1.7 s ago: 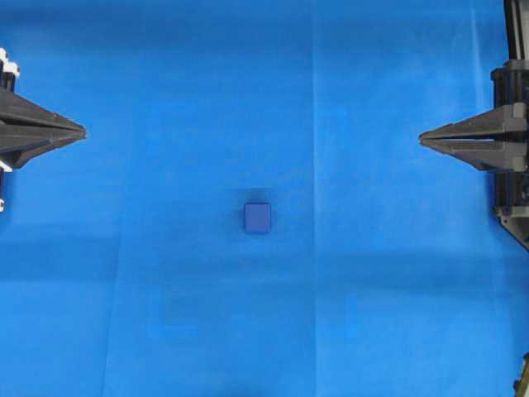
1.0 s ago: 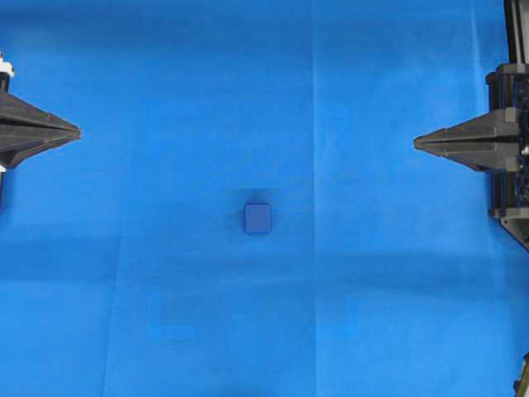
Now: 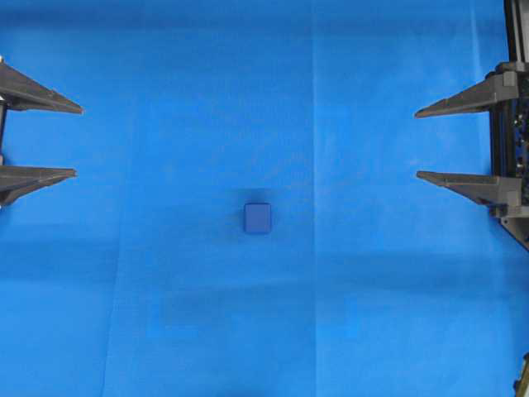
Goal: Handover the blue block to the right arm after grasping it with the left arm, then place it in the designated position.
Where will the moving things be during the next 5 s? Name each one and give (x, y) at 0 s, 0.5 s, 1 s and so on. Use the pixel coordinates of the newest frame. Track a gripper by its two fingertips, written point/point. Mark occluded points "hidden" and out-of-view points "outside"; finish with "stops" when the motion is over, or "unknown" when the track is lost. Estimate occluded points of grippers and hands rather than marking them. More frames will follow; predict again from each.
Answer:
left gripper: (83, 112)/(77, 173) (162, 116)/(157, 178) (240, 121)/(238, 182) (300, 128)/(299, 189) (288, 142)/(288, 202) (276, 157)/(277, 215) (269, 165)/(270, 222) (269, 165)/(270, 222) (269, 165)/(270, 222) (269, 165)/(270, 222) (269, 172)/(269, 225)

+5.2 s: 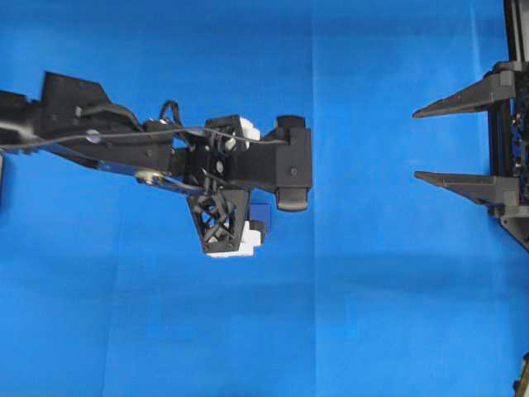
blue block: (257, 218) (257, 218) (257, 218) (257, 218) (257, 217) (254, 212) (246, 203) (243, 199) (241, 195) (241, 195) (255, 196)
left gripper: (266, 177)/(266, 227) (260, 190)/(260, 235) (261, 194)/(262, 235) (262, 196)/(263, 236) (261, 201)/(262, 231) (257, 198)/(258, 225) (250, 188)/(250, 219) (248, 183)/(248, 217) (246, 178)/(246, 214) (246, 178)/(246, 214) (263, 176)/(264, 216)

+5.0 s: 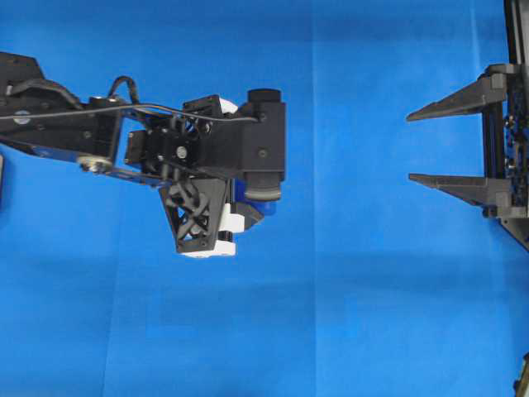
blue block: (255, 196) (255, 192) (237, 188) stops
left gripper: (263, 176)/(264, 216) (268, 170)/(266, 218) (254, 167)/(250, 215) stops
right gripper: (407, 118)/(408, 176) (406, 119)/(408, 177) (407, 118)/(408, 176) (405, 119)/(407, 177) (406, 119)/(407, 178) (409, 121)/(407, 175) (412, 137)/(406, 173) (414, 152)/(405, 171) stops

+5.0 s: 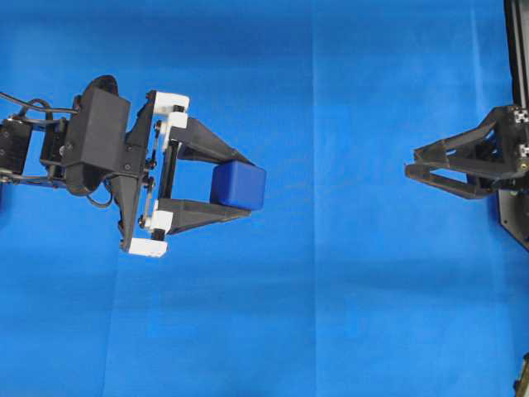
blue block: (238, 185) (238, 185) (238, 185) (238, 185) (238, 185) (238, 184) (238, 184) (238, 184) (272, 181) (332, 175) (339, 177)
left gripper: (254, 165)/(251, 213) (254, 165)/(251, 213) (254, 165)/(251, 213) (254, 163)/(251, 212) (254, 162)/(251, 211) (254, 161)/(251, 210) (255, 159)/(251, 214) (256, 156)/(250, 218) (256, 156)/(250, 218) (246, 156)/(239, 218) (246, 156)/(239, 218)
right gripper: (414, 153)/(405, 170) (393, 155)/(387, 172) (311, 164)/(318, 179) (278, 166)/(292, 181) (245, 168)/(266, 184) (213, 170)/(240, 187) (212, 168)/(239, 187) (212, 167)/(238, 186) (248, 164)/(269, 184) (309, 154)/(329, 179) (317, 153)/(335, 184)

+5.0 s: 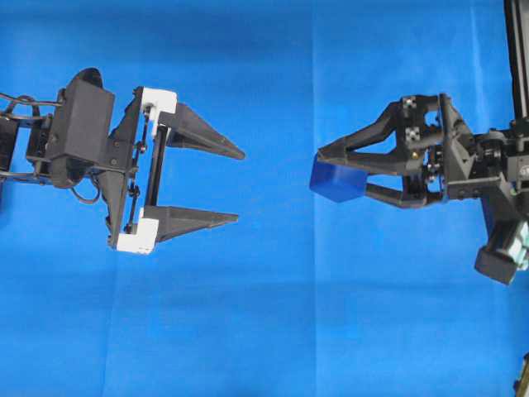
blue block: (339, 177) (338, 173) (343, 165) (348, 160) (349, 161) (349, 161) (354, 166) (364, 179) (370, 184) (362, 190) (327, 200)
right gripper: (317, 153)/(335, 184) (320, 147)/(331, 196) (327, 139)/(333, 195) (333, 135)/(337, 191) (333, 136)/(337, 193) (334, 136)/(338, 193) (339, 140)/(343, 197) (352, 153)/(355, 208) (358, 159)/(361, 213) (351, 164)/(355, 217) (318, 176)/(322, 225)

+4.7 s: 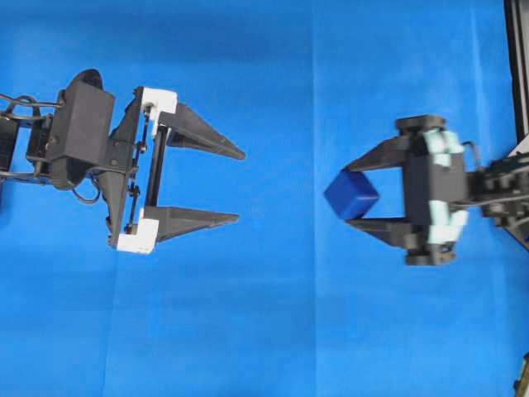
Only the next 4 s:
blue block: (351, 194) (309, 204) (267, 214) (245, 219) (246, 219) (259, 218) (270, 217) stops
right gripper: (341, 170)/(345, 221) (302, 181)/(305, 228) (263, 192)/(266, 236) (243, 198)/(246, 239) (239, 198)/(243, 240) (241, 196)/(245, 240) (244, 193)/(249, 239) (254, 178)/(260, 227) (293, 145)/(293, 199)

